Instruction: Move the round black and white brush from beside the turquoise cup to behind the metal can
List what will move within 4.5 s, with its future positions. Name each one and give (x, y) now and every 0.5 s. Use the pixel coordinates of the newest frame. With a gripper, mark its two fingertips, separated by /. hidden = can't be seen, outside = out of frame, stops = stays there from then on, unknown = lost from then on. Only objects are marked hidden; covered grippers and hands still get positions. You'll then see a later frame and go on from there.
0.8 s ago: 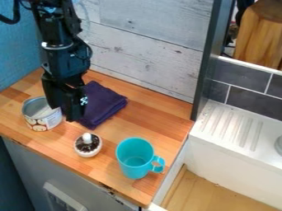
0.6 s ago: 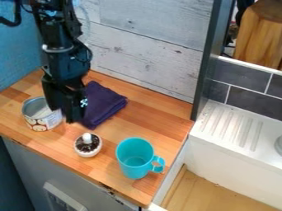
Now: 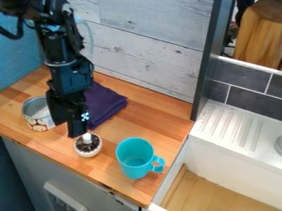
round black and white brush: (88, 145) (88, 145) (89, 144) (91, 144) (84, 108) (73, 72) (58, 77) (50, 87) stops
black robot gripper: (59, 123)/(77, 136) (74, 135)/(90, 149) (80, 138)/(91, 148) (86, 141)/(93, 146) (80, 107)/(86, 111) (69, 71)/(75, 75) (55, 76)/(60, 80) (46, 86)/(52, 90) (42, 80)/(56, 86) (40, 67)/(62, 77)

